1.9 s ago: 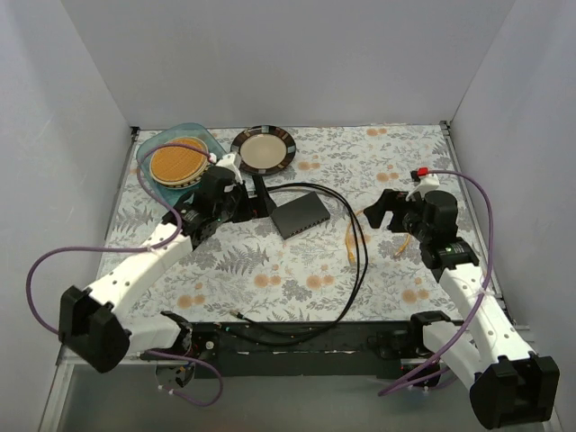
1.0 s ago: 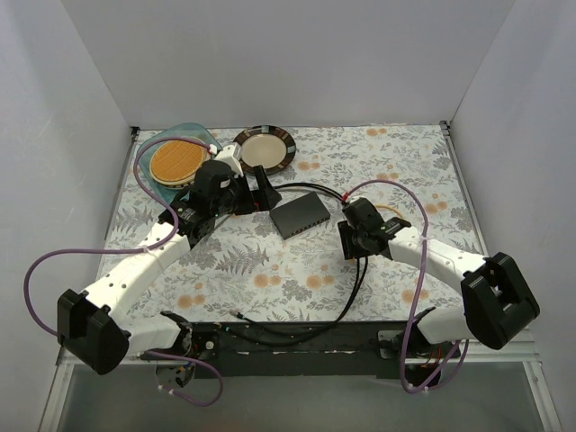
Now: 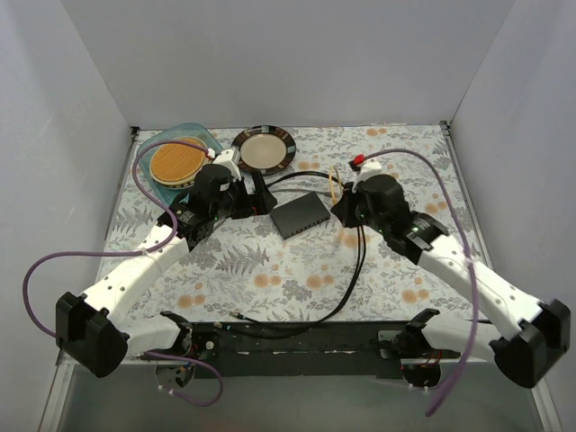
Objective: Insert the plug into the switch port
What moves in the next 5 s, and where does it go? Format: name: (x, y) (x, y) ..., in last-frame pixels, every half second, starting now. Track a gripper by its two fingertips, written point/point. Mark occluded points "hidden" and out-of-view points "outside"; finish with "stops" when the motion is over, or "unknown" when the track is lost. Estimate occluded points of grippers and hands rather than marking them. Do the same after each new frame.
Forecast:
yellow ethernet cable: (337, 187) (326, 189) (316, 191) (309, 189) (309, 183) (310, 191) (311, 196) (325, 182) (374, 182) (385, 190) (390, 192)
robot's left gripper: (245, 204)/(275, 199) (262, 191)/(287, 188) (287, 189)/(305, 187) (304, 188)/(305, 188) (303, 185)/(304, 185) (308, 191)/(309, 191) (308, 197)/(308, 197) (309, 193)/(309, 193) (281, 181)/(298, 192) (327, 207)/(343, 219) (347, 210)/(351, 213)
robot's right gripper: (335, 209)/(335, 209) (334, 189)/(334, 189) (313, 214)/(313, 214) (308, 229)/(308, 229) (313, 236)/(330, 213) (313, 226)/(335, 199) (298, 224)/(315, 202) (285, 224)/(286, 223) (327, 200)/(329, 200) (340, 193)/(342, 194) (343, 192)/(344, 193)

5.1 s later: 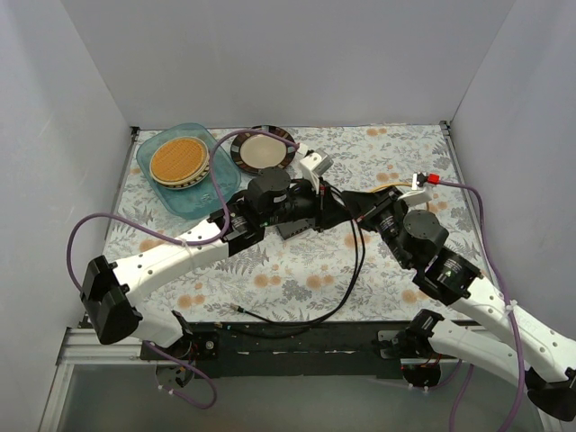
yellow ethernet cable: (392, 193) (374, 217) (356, 241) (342, 241) (322, 257) (314, 256) (308, 252) (305, 250) (311, 251) stops
robot's left gripper: (350, 211)/(352, 212) (315, 179)/(318, 180) (313, 214)/(315, 215) (314, 219)/(316, 221) (309, 209)/(318, 215) (304, 185)/(327, 196) (326, 185)/(330, 188) (328, 184)/(330, 185) (321, 180)/(324, 181) (316, 184)/(319, 184) (317, 184)/(320, 184)
robot's right gripper: (344, 192)/(346, 193) (335, 197)/(363, 191) (317, 221)/(339, 192) (324, 215)/(332, 202) (327, 215)/(327, 215) (324, 212)/(324, 212) (323, 210)/(323, 210) (323, 208)/(323, 208) (314, 201)/(336, 191) (308, 204)/(324, 196) (315, 209)/(321, 205)

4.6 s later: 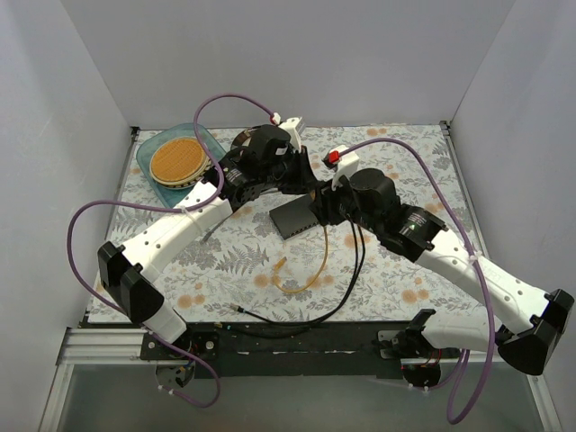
yellow ethernet cable: (307, 255) (310, 254) (314, 260) (318, 271) (314, 276) (311, 274) (312, 270) (313, 265) stops
robot's left gripper: (316, 185)/(319, 185) (318, 184)/(320, 184) (291, 181)/(321, 179) (264, 192)/(290, 185) (286, 182)/(302, 179) (310, 199)/(323, 199) (320, 207)/(323, 207) (321, 201)/(323, 201) (321, 203)/(323, 203) (322, 203)/(324, 203) (272, 184)/(299, 178)
robot's right gripper: (309, 205)/(322, 198) (318, 208)/(319, 208) (329, 207)/(329, 207) (325, 226)/(325, 226) (320, 232)/(320, 232) (319, 230)/(319, 230) (321, 226)/(321, 226) (311, 229)/(331, 218) (313, 222)/(326, 216) (320, 216)/(320, 216) (326, 216)/(326, 216)

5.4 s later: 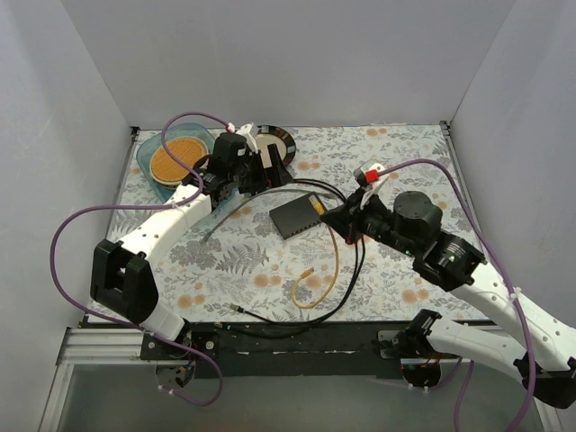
yellow ethernet cable: (321, 265) (304, 282) (301, 284) (294, 288) (294, 289) (292, 288) (289, 287) stops
robot's left gripper: (263, 183)/(291, 177) (260, 191)/(286, 186) (272, 202)/(294, 200) (275, 209)/(295, 208) (275, 215)/(295, 214) stops
robot's right gripper: (321, 215)/(321, 215) (307, 233)/(307, 233) (315, 244)/(315, 244) (309, 250)/(309, 250) (310, 255)/(310, 255) (308, 254)/(308, 254) (305, 251)/(305, 251) stops

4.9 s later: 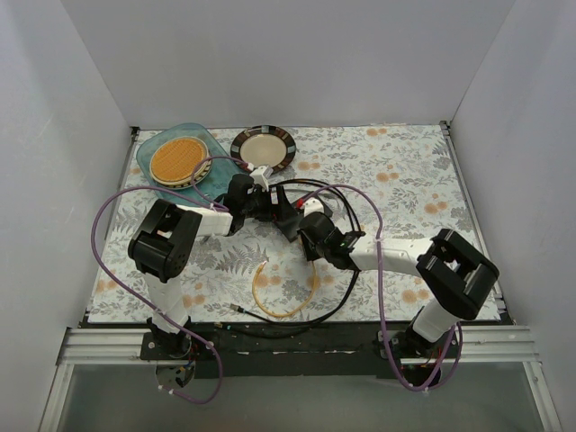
yellow ethernet cable: (286, 284) (286, 283) (287, 282) (289, 281) (290, 280) (291, 278) (291, 276) (294, 275) (301, 276) stops
robot's left gripper: (278, 213)/(297, 214) (280, 213)/(295, 215) (280, 213)/(295, 216) (281, 213)/(295, 217) (282, 213)/(295, 217) (282, 211)/(295, 216) (282, 208)/(296, 213) (281, 209)/(299, 214) (276, 212)/(300, 214) (247, 205)/(275, 202) (226, 214)/(249, 209)
robot's right gripper: (306, 247)/(306, 247) (306, 248)/(306, 248) (307, 248)/(307, 248) (308, 244)/(308, 244) (308, 244)/(308, 244) (308, 241)/(308, 241) (308, 238)/(308, 238) (310, 239)/(311, 238) (297, 231)/(315, 223) (302, 215)/(330, 204) (313, 230)/(341, 220)

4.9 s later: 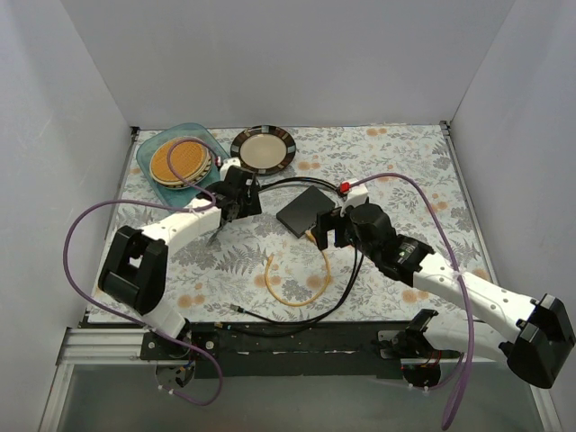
grey ethernet cable: (264, 201) (264, 201) (264, 201) (270, 196) (284, 190) (303, 184) (323, 184) (333, 191) hidden (342, 249) (367, 249)
robot's left gripper: (227, 212)/(251, 207) (200, 235)/(220, 226) (204, 239)/(216, 234) (218, 237)/(224, 235) (248, 233)/(250, 233) (269, 214)/(271, 214) (289, 231)/(291, 231) (295, 241)/(296, 242) (296, 238)/(297, 239) (280, 205)/(298, 219) (264, 192)/(288, 201)
robot's right gripper: (313, 229)/(341, 219) (309, 233)/(336, 223) (309, 235)/(336, 225) (313, 235)/(340, 225) (314, 234)/(342, 224) (310, 235)/(336, 220) (305, 225)/(325, 195) (291, 254)/(299, 222) (291, 249)/(293, 242) (301, 228)/(301, 228) (403, 167)/(403, 166)

